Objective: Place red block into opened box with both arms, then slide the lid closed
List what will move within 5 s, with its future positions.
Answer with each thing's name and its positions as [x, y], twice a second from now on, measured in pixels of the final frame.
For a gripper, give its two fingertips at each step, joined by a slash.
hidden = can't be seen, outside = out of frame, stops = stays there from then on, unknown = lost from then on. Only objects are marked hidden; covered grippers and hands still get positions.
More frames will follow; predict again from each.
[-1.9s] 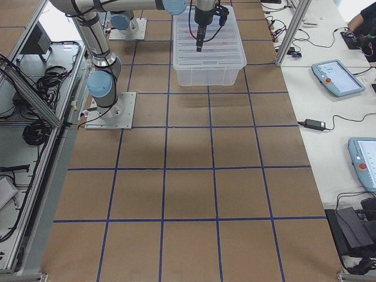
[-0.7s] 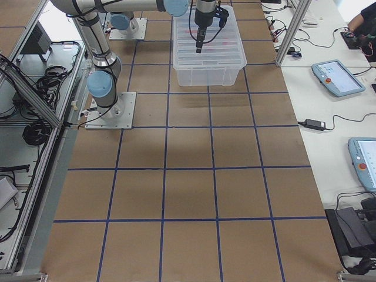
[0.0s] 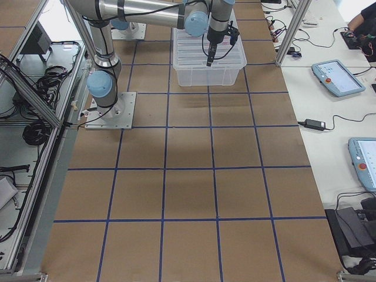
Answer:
clear plastic box lid: [209, 35] [209, 35] [209, 35] [209, 36] [209, 38] [210, 44] [210, 50] [211, 54] [211, 57] [211, 61] [211, 61]
robot's right gripper: [211, 54]/[209, 66] [215, 59]/[213, 71] [215, 63]/[214, 75] [215, 66]/[214, 77] [216, 68]/[216, 79] [219, 75]/[220, 87] [222, 82]/[222, 95] [222, 89]/[224, 102] [222, 94]/[225, 108] [223, 97]/[226, 110] [223, 97]/[227, 110]

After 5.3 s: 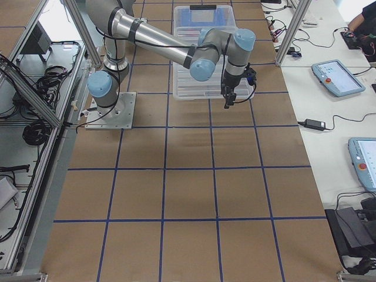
robot's left gripper: outside outside outside outside [203, 2]/[201, 9] [203, 10]/[200, 16] [202, 13]/[201, 18] [204, 9]/[203, 11] outside outside/[207, 0] [205, 13]/[205, 16]
robot's right gripper: [223, 95]/[226, 108] [217, 80]/[218, 93] [210, 66]/[209, 79] stops

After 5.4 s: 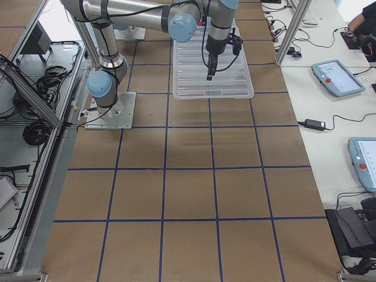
robot's left gripper: [204, 22]/[204, 25] [204, 28]/[204, 31] [204, 32]/[204, 35] [205, 33]/[205, 36] [208, 25]/[208, 31] [208, 13]/[208, 20] outside outside stops
robot's right gripper: [210, 67]/[209, 80] [210, 67]/[209, 79] [211, 66]/[210, 79] [210, 66]/[210, 79] [210, 66]/[209, 79] [211, 67]/[210, 79] [218, 76]/[217, 89] [224, 91]/[223, 105] [223, 99]/[223, 113] [219, 102]/[219, 117] [219, 100]/[219, 114]

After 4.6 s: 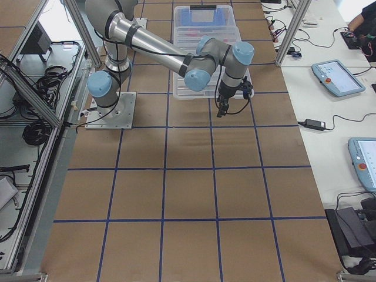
clear plastic box lid: [211, 61] [211, 56] [211, 50] [210, 44] [209, 39] [209, 38] stops
robot's right gripper: [219, 103]/[219, 117] [219, 99]/[220, 113] [220, 90]/[220, 102] [221, 81]/[219, 92] [220, 73]/[218, 85] [220, 69]/[218, 81] [220, 67]/[218, 79] [220, 59]/[219, 71] [210, 48]/[208, 60] [207, 46]/[205, 58] [204, 44]/[202, 56]

